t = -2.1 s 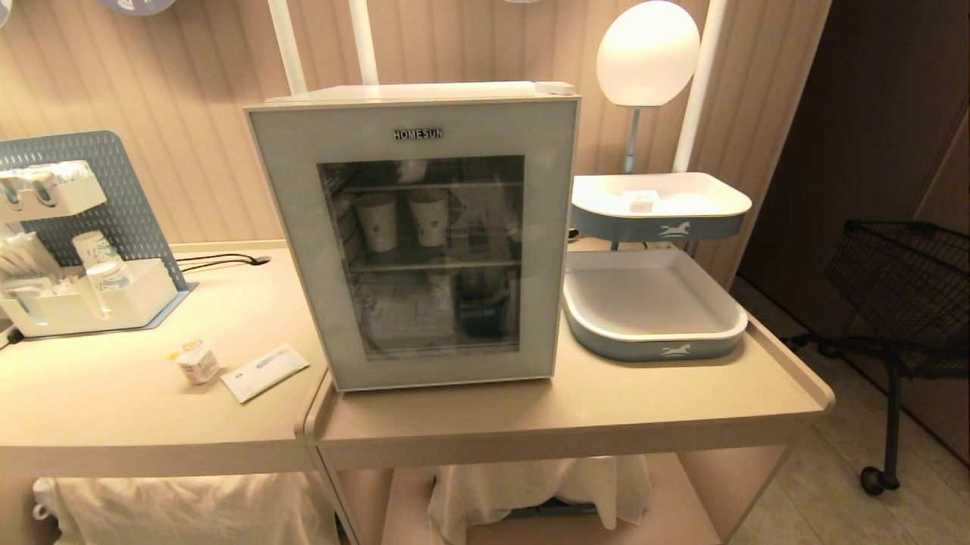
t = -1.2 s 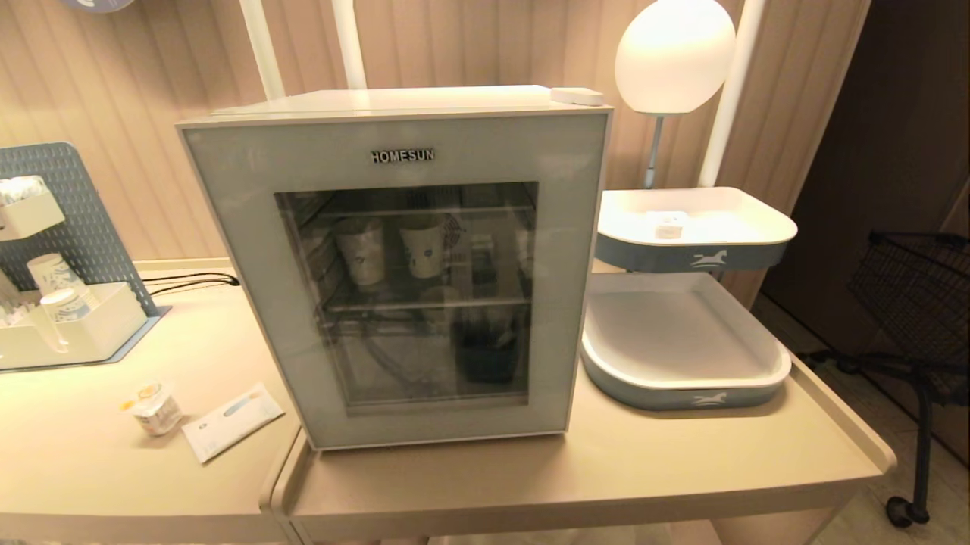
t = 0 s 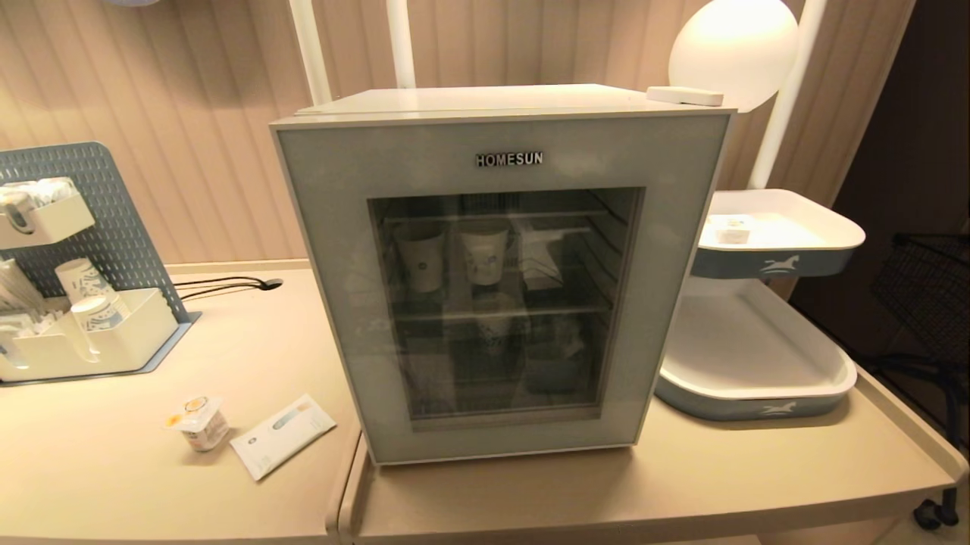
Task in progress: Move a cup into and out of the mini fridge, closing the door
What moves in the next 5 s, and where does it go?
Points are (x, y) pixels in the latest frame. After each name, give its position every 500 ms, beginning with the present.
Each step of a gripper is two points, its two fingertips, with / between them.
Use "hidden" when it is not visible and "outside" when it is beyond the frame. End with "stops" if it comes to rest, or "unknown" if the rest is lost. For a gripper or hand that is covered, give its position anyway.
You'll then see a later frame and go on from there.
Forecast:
white mini fridge: (505, 277) (502, 264) (502, 263) (502, 263) (502, 263) (502, 263) (502, 263) (502, 263) (502, 263) (508, 262) (515, 260)
small white sealed cup with orange label: (202, 425) (216, 407) stops
robot's left gripper: outside outside outside outside (299, 258)/(302, 256) (345, 301)/(348, 314) (307, 294)/(313, 313) (342, 305)/(349, 331) (368, 320)/(375, 346) (371, 325)/(373, 356) (383, 334)/(374, 388)

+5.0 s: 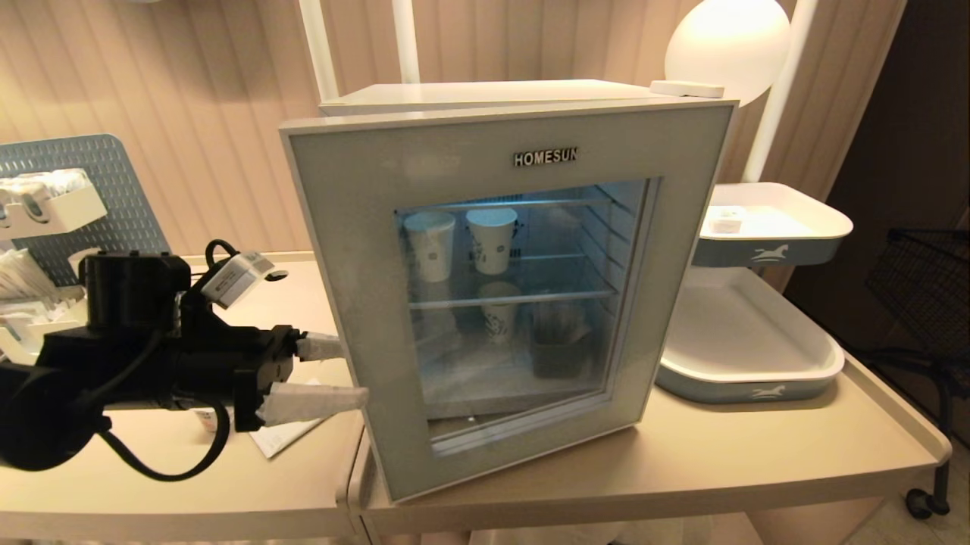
mini fridge glass door: (524, 307) (547, 317) (541, 301) (540, 298) (541, 298) (543, 299) (553, 304) (563, 310) (576, 328) (589, 345) (603, 363)
white mini fridge: (515, 260) (528, 260) stops
robot's left gripper: (383, 334)/(374, 388) (371, 328)/(370, 361) (374, 336)/(375, 337) (380, 347)/(381, 348) (389, 354)/(389, 355) (394, 355)/(394, 357) (400, 357)/(400, 358) (410, 376)/(410, 378) (431, 440)/(431, 444) (427, 515)/(426, 523) (457, 376)/(458, 378)

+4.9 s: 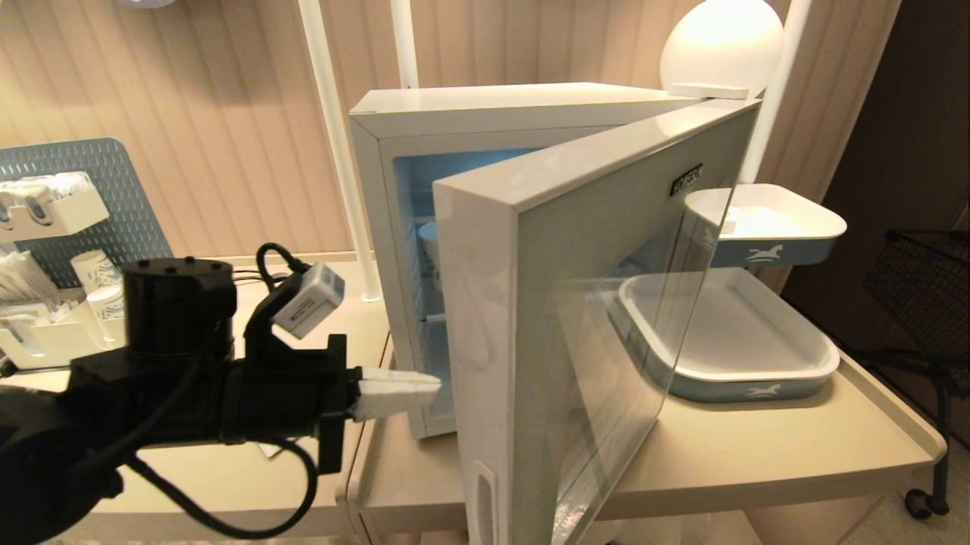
mini fridge glass door: (600, 360) (618, 380) (671, 384) (741, 381) (811, 378) (811, 378) (811, 378) (811, 378) (811, 378) (811, 378) (779, 353)
small white sealed cup with orange label: hidden (217, 406) (217, 406) (217, 406) (217, 406) (217, 406) (217, 406) (217, 406) (217, 406) (217, 406) (235, 380)
robot's left gripper: (446, 387)/(447, 390) (544, 394)/(547, 396) outside (532, 528)/(533, 535) (367, 269)/(370, 270) outside outside outside outside outside outside

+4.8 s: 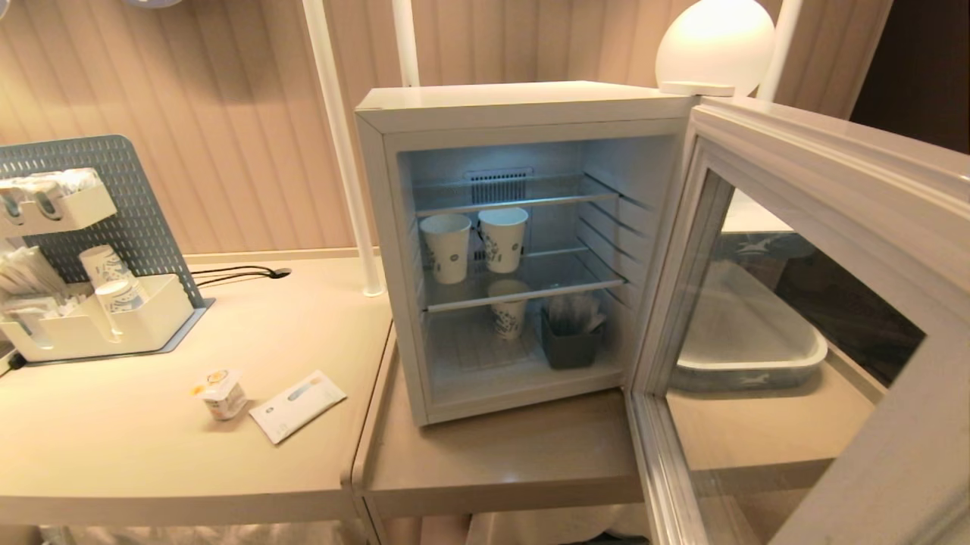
mini fridge glass door: (803, 374) (744, 321) (708, 300) (732, 298) (794, 293) (849, 290) (896, 288) (932, 287) (961, 285) hidden hidden
white mini fridge: (527, 250) (517, 227) (515, 216) (529, 215) (576, 214) (622, 212) (671, 212) (717, 211) (760, 211) (793, 215) (820, 230)
small white sealed cup with orange label: (223, 395) (253, 357) (268, 338) (279, 339) (325, 338) (373, 338) (422, 338) (470, 337) (518, 336) (549, 345) (565, 371)

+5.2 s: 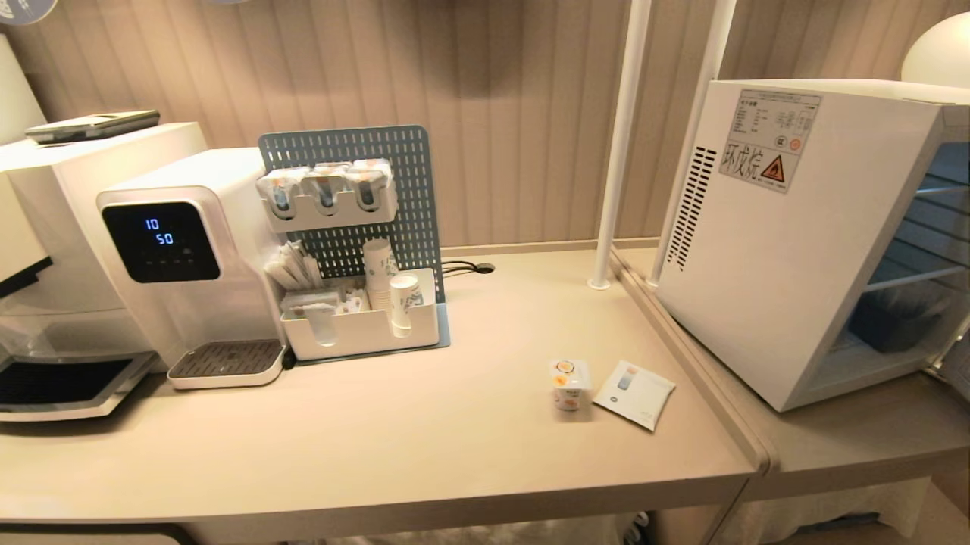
robot's right gripper: outside outside (880, 450)/(881, 449) (688, 467)/(712, 455) (624, 433)/(673, 419) (595, 407)/(652, 394) (575, 401)/(632, 388) (559, 391)/(615, 377) (548, 379)/(602, 365) (544, 373)/(597, 360) (549, 370)/(584, 361)

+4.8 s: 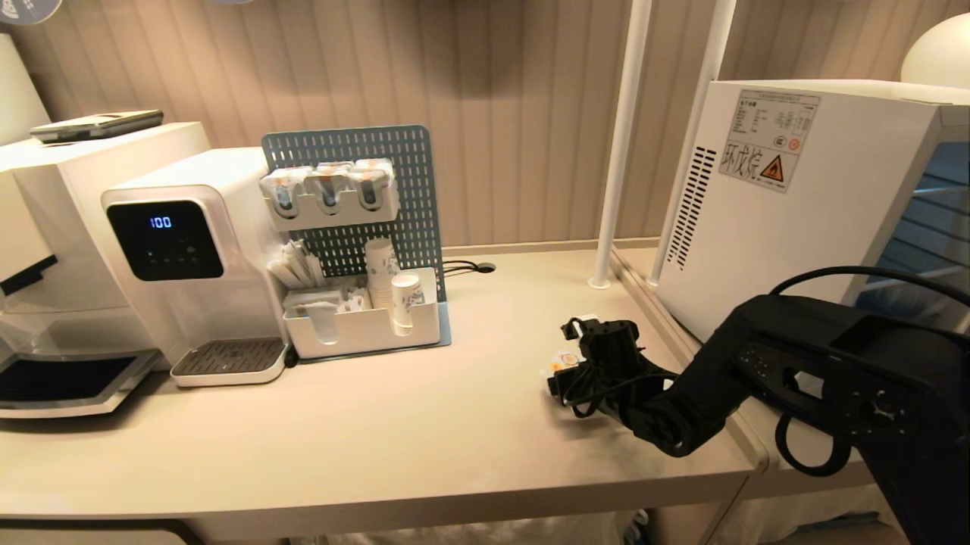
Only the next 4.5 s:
white mini fridge: (831, 239) (831, 239) (831, 239) (831, 239) (831, 239) (831, 239) (831, 239) (816, 243) (802, 256) (815, 262)
small white sealed cup with orange label: (567, 377) (581, 373) (615, 371) (814, 321) hidden hidden hidden hidden hidden hidden
robot's right gripper: (542, 373)/(592, 360) (557, 369)/(582, 363) (592, 364)/(622, 359) (774, 313)/(827, 315) outside stops

